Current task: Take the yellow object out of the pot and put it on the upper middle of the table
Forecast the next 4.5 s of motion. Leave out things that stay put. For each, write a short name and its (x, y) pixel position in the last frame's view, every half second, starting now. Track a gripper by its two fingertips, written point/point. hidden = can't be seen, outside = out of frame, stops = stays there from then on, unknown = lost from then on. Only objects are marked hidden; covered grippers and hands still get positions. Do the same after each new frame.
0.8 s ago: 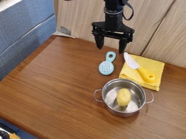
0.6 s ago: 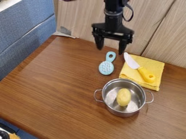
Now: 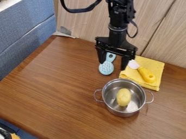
yellow potato: (124, 97) (124, 97) (124, 97) (123, 97) (123, 89) (119, 67) (99, 43) (92, 49) (90, 50) (90, 50)
black robot gripper: (102, 64)/(122, 70) (109, 75)/(130, 84) (110, 87)/(131, 98) (113, 95)/(131, 105) (114, 91)/(130, 100) (110, 69)/(127, 75) (91, 46)/(106, 48) (86, 54)/(99, 55) (84, 55)/(99, 54) (82, 53)/(99, 52)

